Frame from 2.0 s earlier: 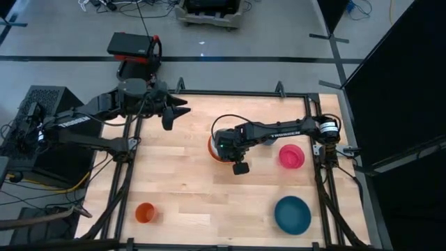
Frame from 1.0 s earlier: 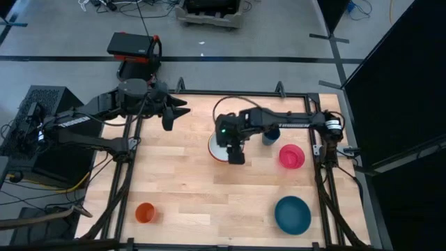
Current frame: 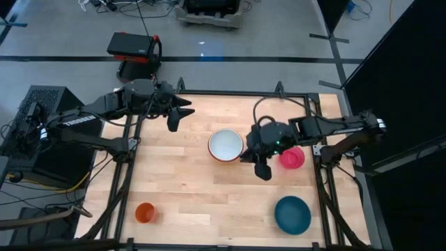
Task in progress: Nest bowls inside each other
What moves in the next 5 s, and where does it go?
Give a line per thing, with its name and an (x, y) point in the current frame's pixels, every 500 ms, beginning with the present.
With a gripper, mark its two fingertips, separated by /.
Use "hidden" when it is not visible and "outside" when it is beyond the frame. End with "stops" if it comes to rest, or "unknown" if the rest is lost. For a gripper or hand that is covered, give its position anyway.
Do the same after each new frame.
teal bowl: (293, 215) (293, 215) (293, 215) (293, 215) (293, 213) (280, 209) (247, 168) (235, 146) (231, 142) stops
robot's right gripper: (247, 162)/(247, 159) (275, 183)/(275, 181) (289, 196)/(288, 192) (292, 200)/(291, 189) (290, 198)/(289, 192) (283, 196)/(283, 196) (253, 163)/(253, 163) (244, 130)/(244, 130) (237, 130)/(237, 130) stops

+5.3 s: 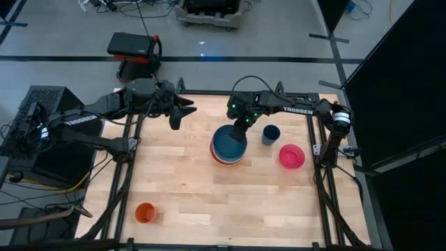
robot's right gripper: (236, 129)/(236, 129) (241, 130)/(241, 130) (238, 134)/(238, 134) (236, 137)/(236, 136) (239, 134)/(241, 131) (256, 127)/(258, 123) (268, 135)/(270, 131) (284, 154)/(286, 150) (285, 166)/(290, 161) (288, 172)/(293, 166) (286, 171)/(287, 170)

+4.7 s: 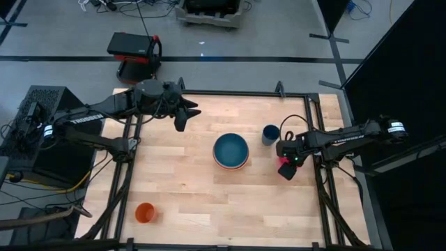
pink bowl: (291, 157) (293, 161) (273, 156) (256, 128) (236, 133) (233, 134) (232, 141) (233, 146) (232, 150) stops
robot's right gripper: (287, 172)/(291, 167) (286, 171)/(286, 171) (271, 162)/(271, 162) (258, 136)/(258, 136) (239, 140)/(239, 140) (235, 144)/(235, 144) (236, 151)/(236, 151) (238, 154)/(238, 154) (237, 158)/(237, 158) stops

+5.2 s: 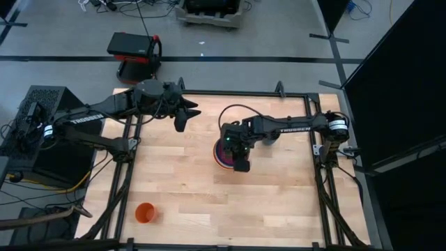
dark blue cup: (270, 135) (270, 135) (270, 135) (271, 135) (271, 135) (272, 135) (270, 136) (268, 140) (265, 149) (261, 156) (260, 156)
robot's right gripper: (235, 155)/(235, 150) (248, 140)/(249, 132) (260, 141)/(262, 135) (268, 143)/(271, 136) (268, 142)/(272, 134) (268, 144)/(272, 137) (266, 142)/(267, 140) (268, 144)/(268, 144) (263, 156)/(263, 156) (261, 163)/(261, 163) (260, 164)/(260, 164)

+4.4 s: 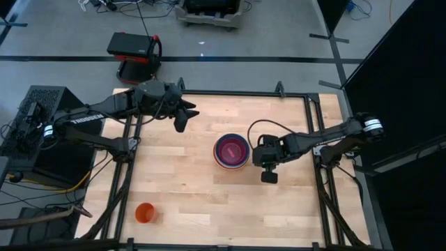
robot's left gripper: (196, 107)/(199, 112) (196, 107)/(199, 112) (196, 107)/(199, 112) (196, 107)/(199, 112) (196, 107)/(199, 112) (196, 108)/(199, 113) (193, 120)/(195, 126) (167, 163)/(166, 170) (147, 185)/(144, 194) (148, 200)/(145, 208) (147, 205)/(147, 205)
robot's right gripper: (261, 163)/(261, 163) (260, 164)/(260, 164) (259, 165)/(259, 165) (257, 164)/(257, 164) (256, 166)/(256, 164) (257, 165)/(258, 159) (260, 154)/(263, 146) (265, 134)/(270, 126) (268, 127)/(273, 120) stops

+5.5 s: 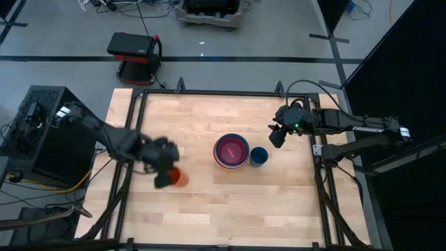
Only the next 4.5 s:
orange cup: (176, 176) (184, 163) (192, 150) (197, 151) (200, 153) (201, 154) (202, 155) stops
robot's left gripper: (171, 177)/(171, 177) (185, 144)/(185, 144) (192, 145)/(192, 145) (196, 143)/(196, 143) (200, 144)/(200, 144) (204, 145)/(204, 145) (202, 147)/(202, 147) (205, 146)/(205, 146) (205, 145)/(205, 146) (205, 146)/(206, 150)

